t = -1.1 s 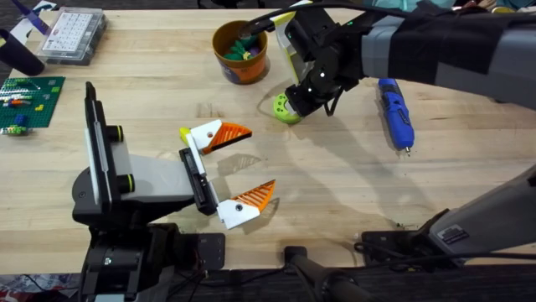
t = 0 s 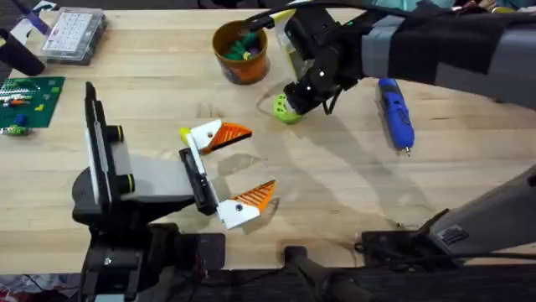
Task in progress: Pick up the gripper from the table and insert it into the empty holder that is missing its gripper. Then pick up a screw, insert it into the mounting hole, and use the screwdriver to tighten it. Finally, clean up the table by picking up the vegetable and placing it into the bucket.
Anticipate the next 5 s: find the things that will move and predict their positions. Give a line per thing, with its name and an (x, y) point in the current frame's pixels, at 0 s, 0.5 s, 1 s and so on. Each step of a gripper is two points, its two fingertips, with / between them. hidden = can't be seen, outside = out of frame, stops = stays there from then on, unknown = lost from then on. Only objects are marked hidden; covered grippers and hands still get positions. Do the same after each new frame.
robot's right gripper: (296, 106)/(296, 106) (295, 105)/(295, 105) (281, 115)/(311, 98) (294, 109)/(328, 89) (296, 121)/(325, 103) (296, 117)/(315, 106) (297, 113)/(310, 105) (297, 114)/(307, 108) (298, 113)/(306, 109) stops

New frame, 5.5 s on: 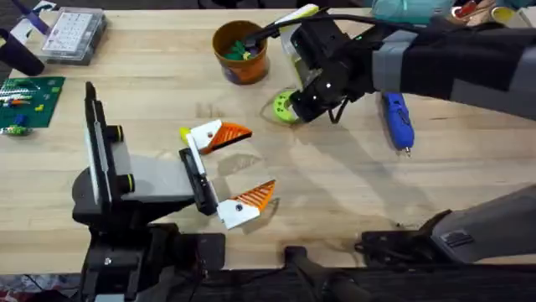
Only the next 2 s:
small dark screw: hidden hidden (298, 72) (291, 57) hidden
robot's right gripper: (301, 111)/(301, 111) (303, 110)/(303, 110) (306, 61)/(306, 61) (279, 47)/(279, 47) (229, 91)/(229, 91)

